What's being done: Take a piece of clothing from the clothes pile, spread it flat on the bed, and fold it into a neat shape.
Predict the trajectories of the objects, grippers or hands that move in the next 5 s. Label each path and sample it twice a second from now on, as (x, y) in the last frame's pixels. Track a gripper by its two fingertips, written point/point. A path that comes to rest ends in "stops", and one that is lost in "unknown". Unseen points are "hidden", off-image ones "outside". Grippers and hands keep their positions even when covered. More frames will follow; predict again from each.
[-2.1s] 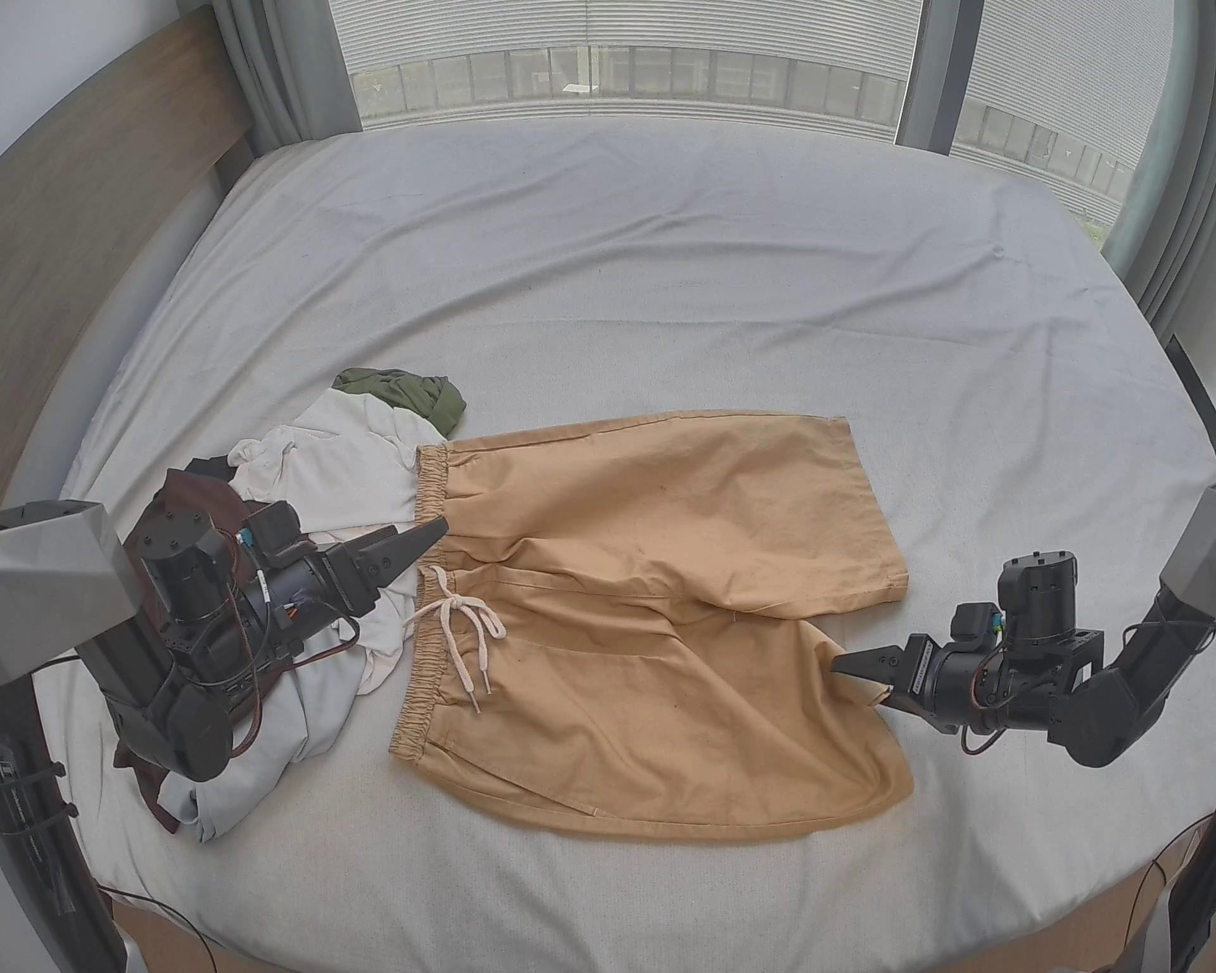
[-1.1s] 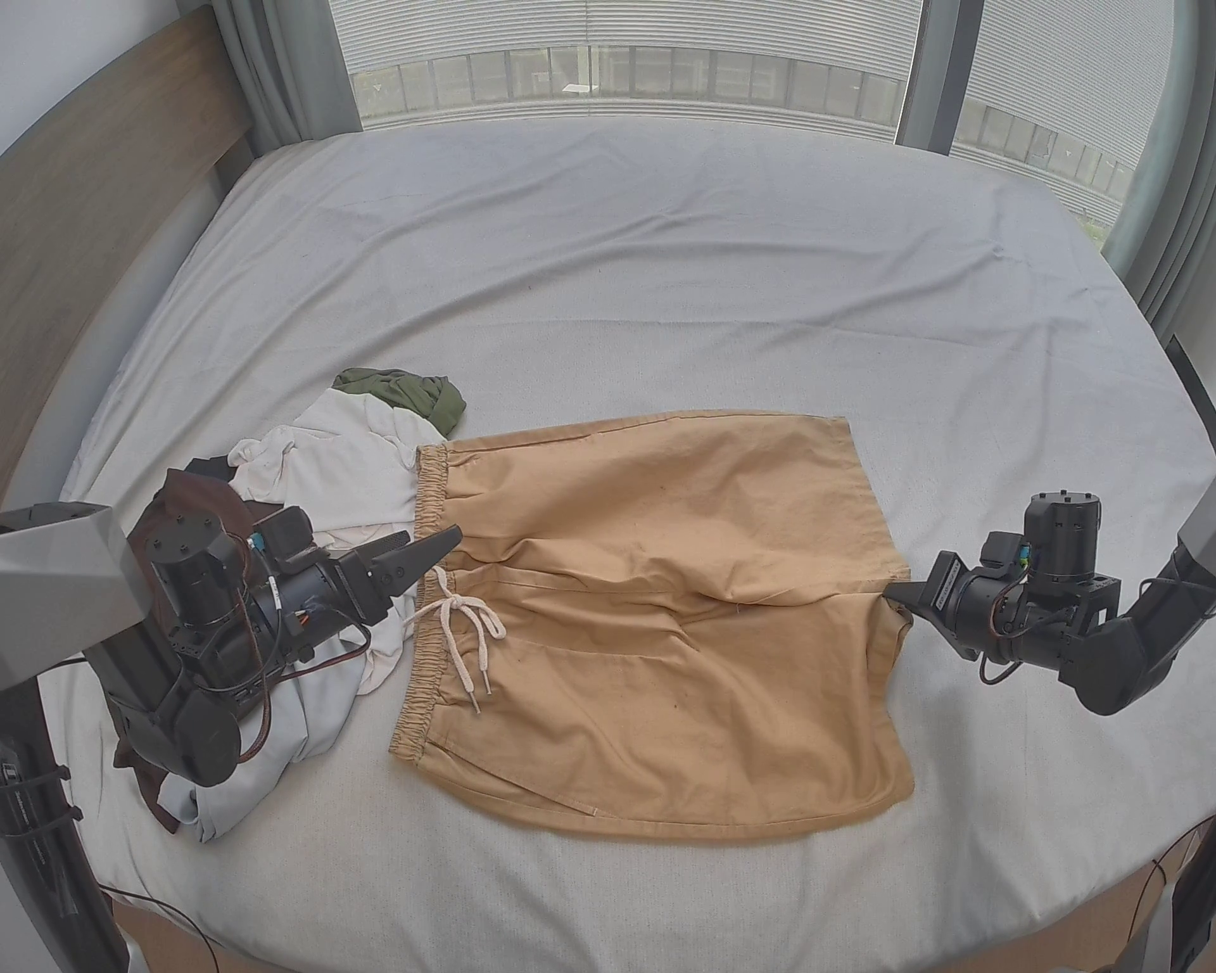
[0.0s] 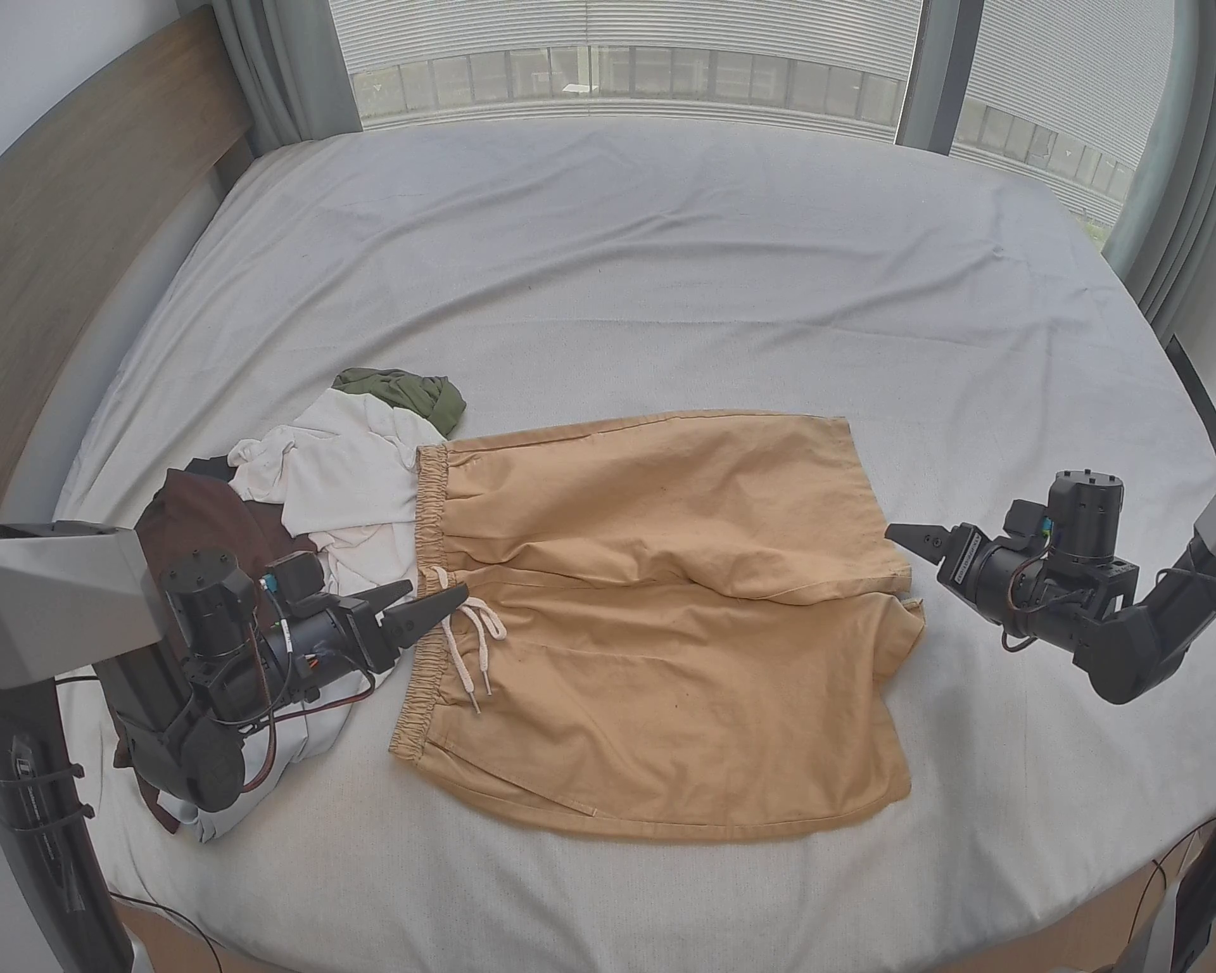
robot's left gripper: (409, 587)/(462, 593) (397, 665)/(451, 668) (387, 723)/(441, 723) (392, 737)/(444, 737) (419, 740)/(423, 741) (420, 735)/(424, 735) (420, 736)/(425, 736) (420, 737)/(424, 738) (419, 737)/(424, 737) (414, 750)/(419, 750) (405, 778)/(409, 780)
robot's right gripper: (892, 526)/(943, 565) (894, 555)/(953, 581) (890, 562)/(949, 587) (889, 568)/(948, 592) (889, 602)/(952, 617) (888, 755)/(955, 748) (868, 787)/(931, 782) (853, 780)/(916, 775) (881, 782)/(885, 782) (893, 803)/(897, 803) (910, 793)/(914, 792)

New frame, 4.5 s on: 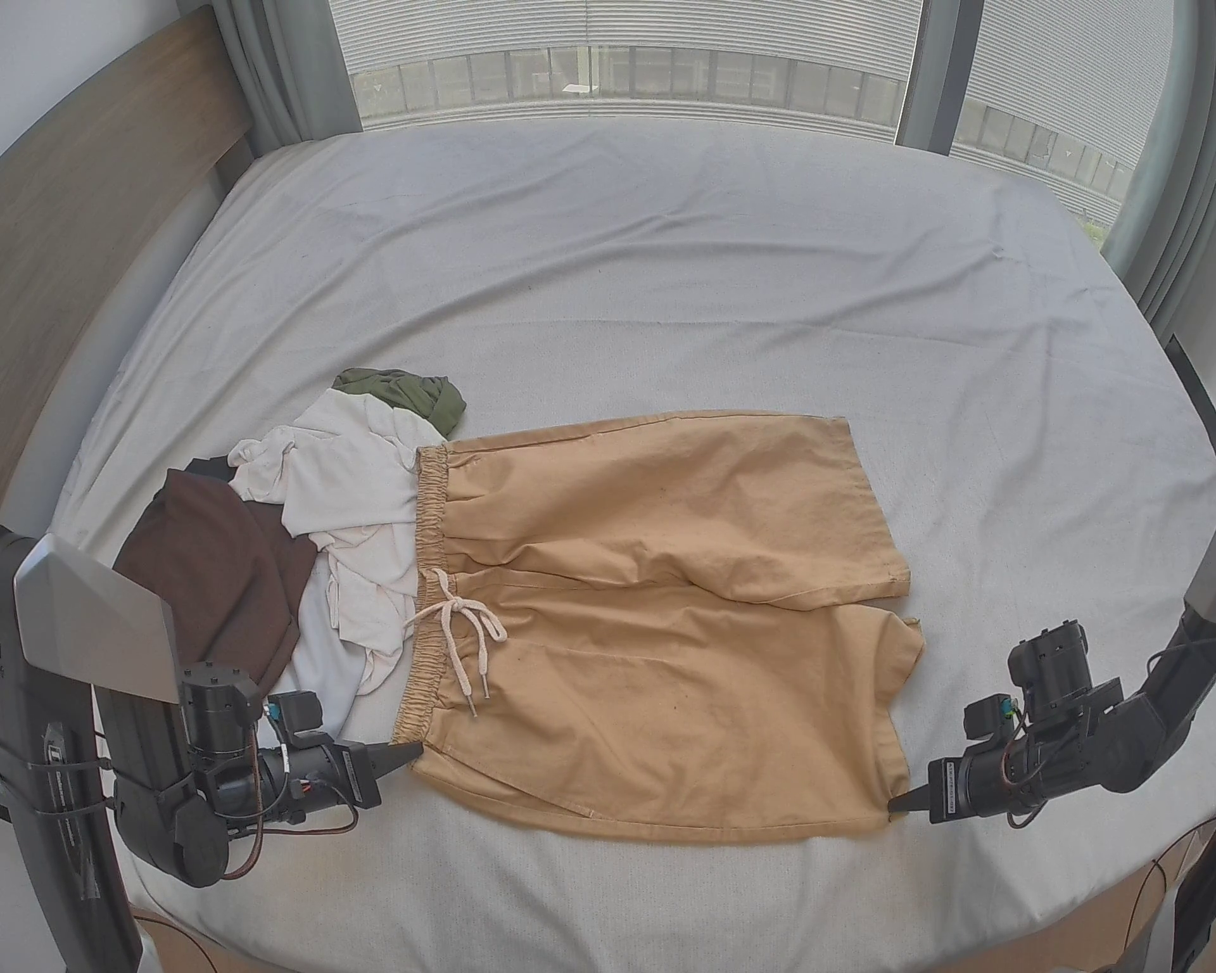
tan drawstring shorts: (659, 625) (661, 610) (663, 595) (666, 572) (669, 549) (671, 541) (673, 532) (675, 523) (675, 518) (673, 514) (671, 509)
robot's left gripper: (414, 750)/(419, 750) (405, 778)/(409, 780) (407, 661)/(411, 661) (395, 581)/(398, 580) (387, 543)/(389, 540) (391, 525)/(391, 520) (381, 497)/(382, 491) (395, 517)/(397, 513) (397, 510)/(399, 506) (419, 483)/(422, 479) (428, 480)/(431, 476)
robot's right gripper: (893, 803)/(897, 803) (910, 793)/(914, 792) (929, 701)/(932, 700) (941, 621)/(944, 621) (941, 596)/(944, 596) (939, 537)/(942, 538) (932, 506)/(935, 507) (937, 450)/(939, 452) (934, 431)/(937, 433) (912, 394)/(914, 396) (894, 391)/(897, 393)

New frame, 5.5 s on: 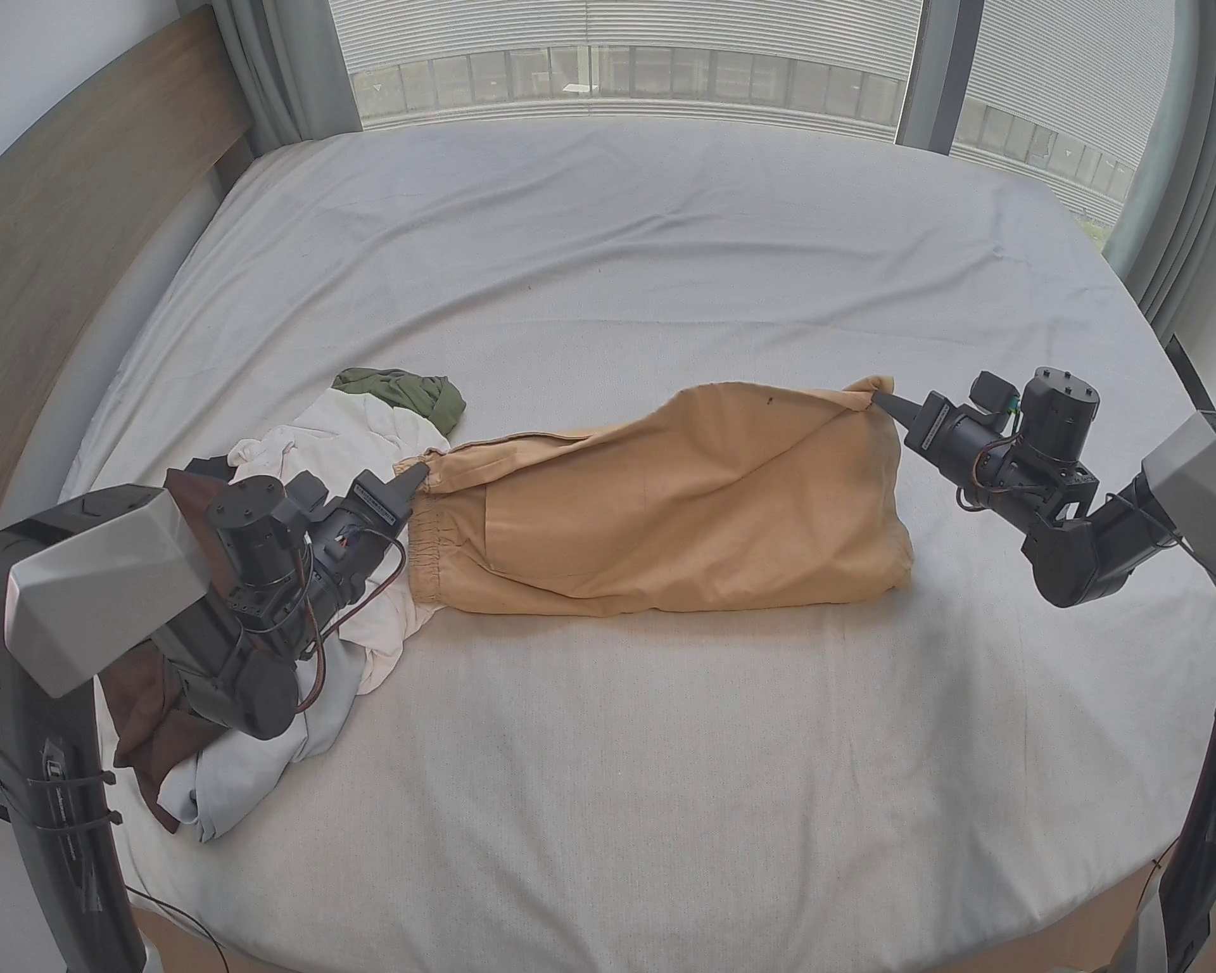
tan drawstring shorts: (667, 504) (665, 504) (656, 509) (656, 509) (656, 509) (656, 509) (656, 509) (656, 510) (659, 518) (677, 545) (708, 574)
robot's left gripper: (419, 471)/(422, 467) (413, 473)/(420, 463) (361, 462)/(393, 406) (386, 483)/(420, 433) (410, 502)/(452, 460) (411, 506)/(455, 468) (409, 505)/(453, 467) (408, 504)/(452, 466) (408, 504)/(452, 465) (409, 507)/(452, 468) (419, 532)/(463, 495)
robot's right gripper: (878, 391)/(881, 393) (869, 389)/(873, 392) (858, 362)/(901, 392) (889, 456)/(933, 488) (896, 535)/(942, 572) (855, 555)/(899, 599) (821, 531)/(858, 578) (826, 520)/(858, 561) (841, 560)/(843, 562) (870, 604)/(873, 606) (908, 632)/(912, 633)

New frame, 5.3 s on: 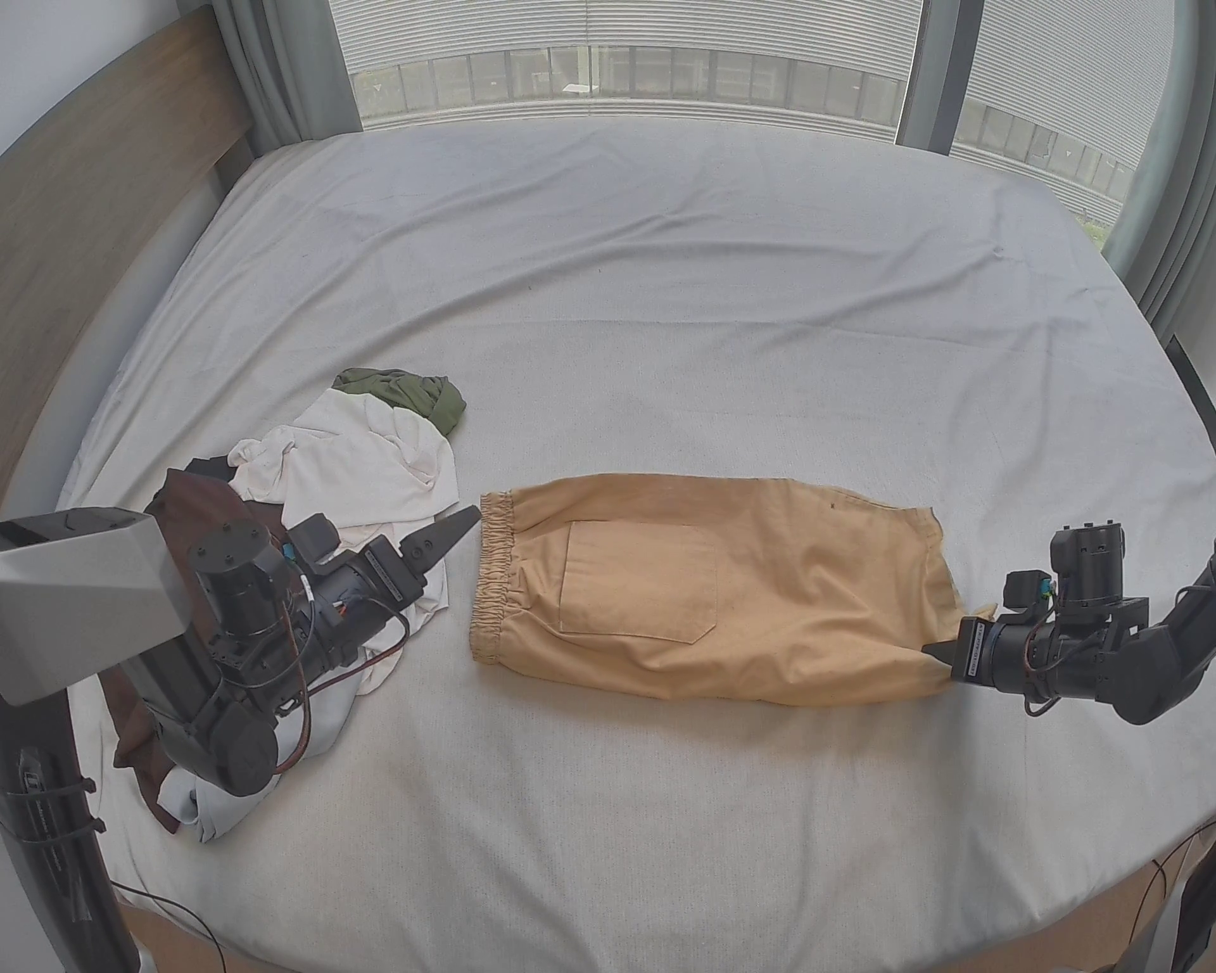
tan drawstring shorts: (724, 589) (727, 594) (732, 599) (733, 601) (733, 601) (733, 601) (728, 606) (722, 612) (662, 638) (646, 644) (654, 648)
robot's left gripper: (432, 553)/(479, 518) (459, 586)/(508, 555) (470, 603)/(520, 573) (478, 616)/(530, 587) (479, 632)/(532, 606) (502, 635)/(551, 600) (513, 620)/(543, 592) (501, 631)/(510, 623) (418, 644)/(427, 636) (402, 653)/(411, 645) (435, 631)/(444, 624)
robot's right gripper: (928, 647)/(932, 647) (913, 641)/(953, 650) (864, 726)/(928, 726) (839, 770)/(901, 755) (841, 755)/(901, 734) (839, 741)/(899, 721) (838, 734)/(898, 714) (840, 731)/(900, 713) (835, 734)/(896, 715) (832, 734)/(893, 715) (829, 719)/(889, 701)

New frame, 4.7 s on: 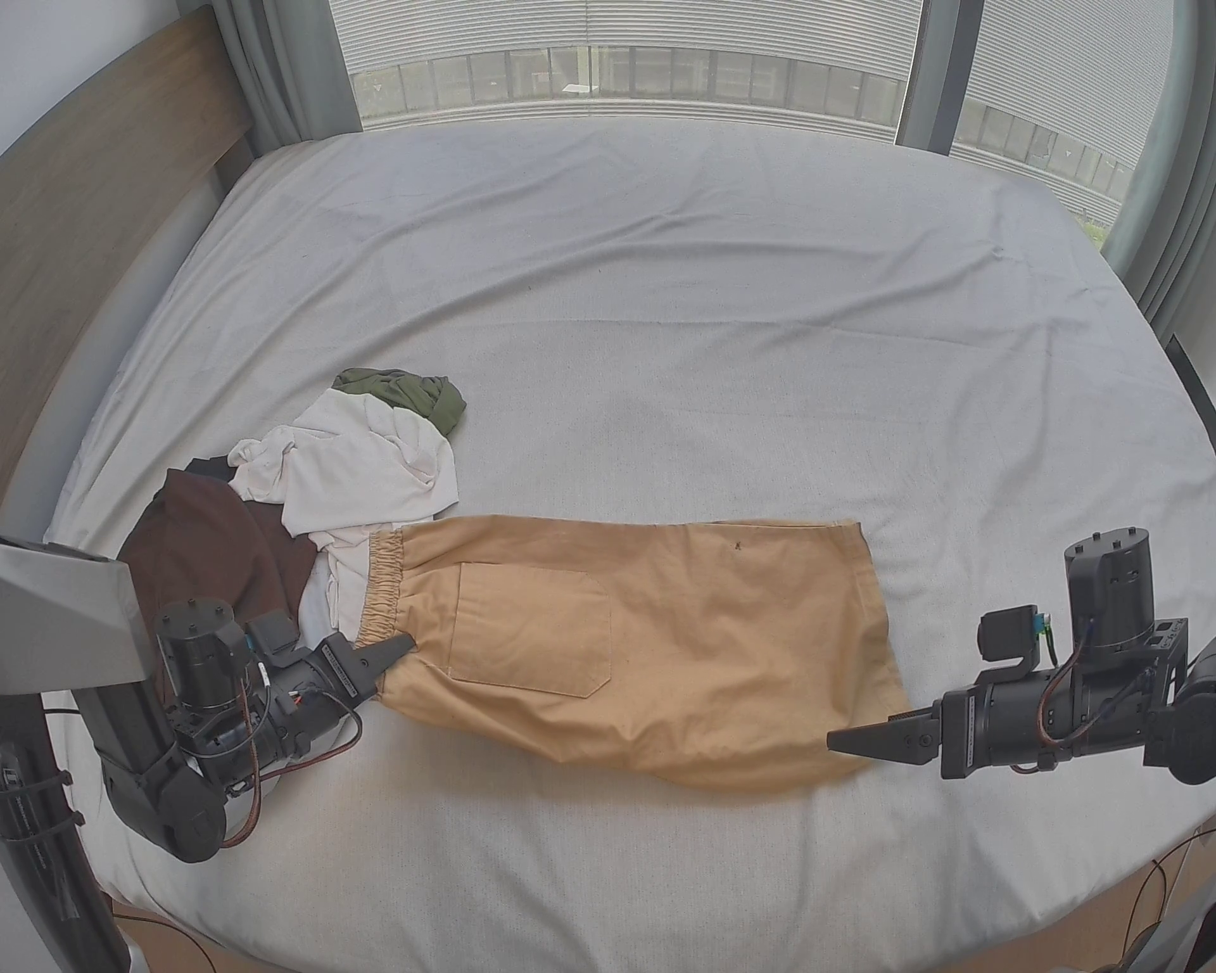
tan drawstring shorts: (640, 646) (665, 650) (695, 648) (724, 646) (751, 646) (769, 648) (771, 651) stops
robot's left gripper: (401, 645)/(410, 637) (496, 640)/(507, 638) (583, 638)/(595, 638) (681, 608)/(695, 608) (765, 620)/(780, 620) (818, 632)/(833, 631) (822, 641)/(837, 640) (802, 650)/(886, 644) (650, 587)/(727, 568) (557, 537)/(624, 518) (547, 554)/(612, 537)
robot's right gripper: (831, 732)/(892, 713) (829, 715)/(889, 696) (829, 696)/(888, 678) (833, 664)/(890, 651) (843, 625)/(897, 621) (849, 607)/(902, 607) (848, 605)/(901, 605) (849, 606)/(902, 606) (834, 618)/(891, 620) (822, 588)/(880, 595) (799, 574)/(854, 589)

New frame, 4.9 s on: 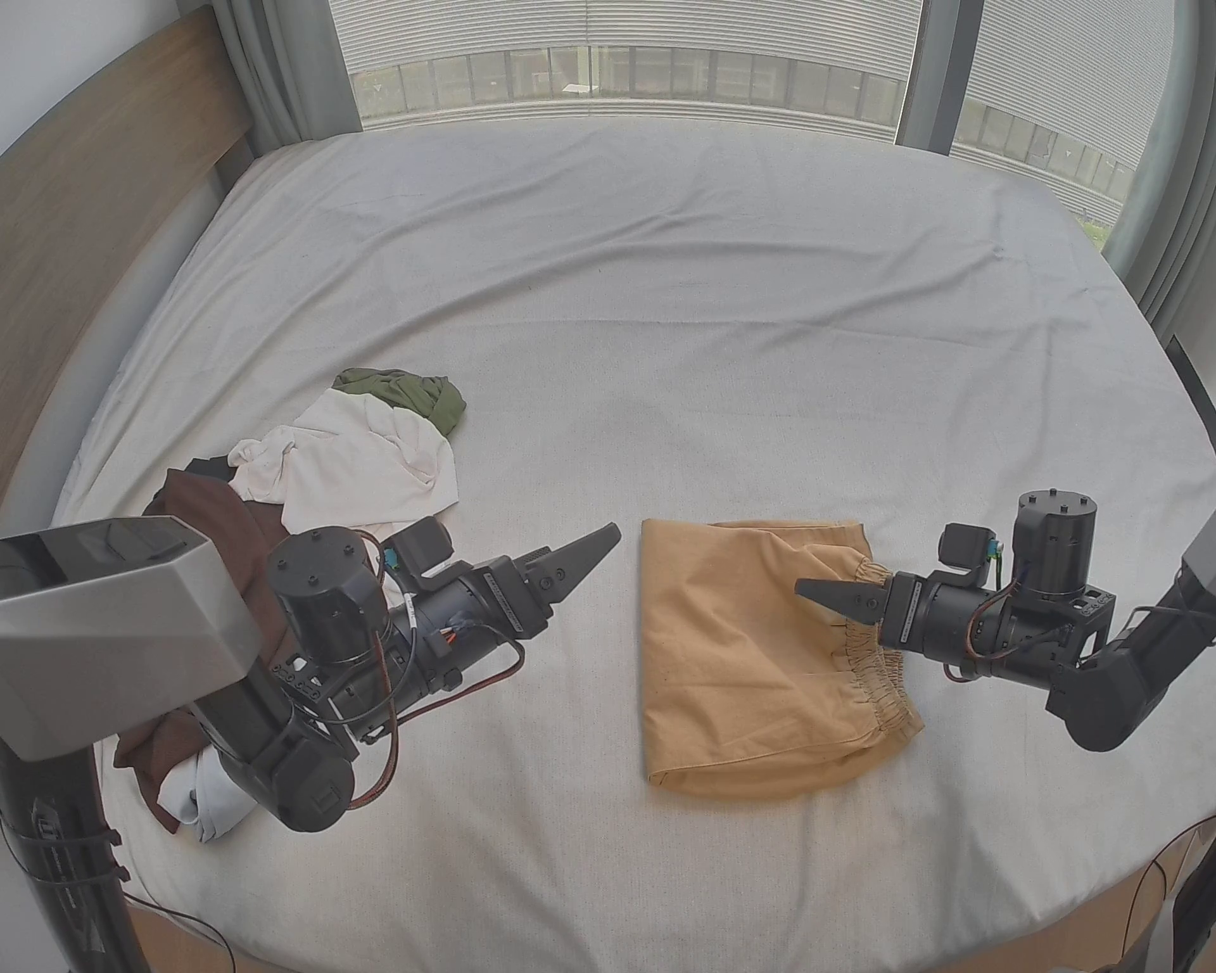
tan drawstring shorts: (773, 658) (775, 658) (775, 658) (775, 658) (775, 658) (774, 658) (770, 656) (756, 637) (740, 599) (724, 553) (717, 463)
robot's left gripper: (548, 551)/(613, 533) (547, 571)/(613, 555) (547, 576)/(613, 560) (548, 586)/(615, 571) (547, 590)/(615, 578) (547, 590)/(615, 578) (548, 589)/(616, 578) (543, 581)/(611, 568) (505, 536)/(569, 518) (501, 527)/(565, 508) (494, 520)/(557, 500)
robot's right gripper: (800, 574)/(855, 588) (808, 585)/(863, 603) (828, 618)/(886, 634) (873, 662)/(933, 673) (856, 707)/(915, 716) (821, 713)/(877, 725) (830, 697)/(848, 702) (804, 624)/(815, 627) (781, 539)/(789, 543) (762, 477)/(771, 483) (758, 373)/(767, 383)

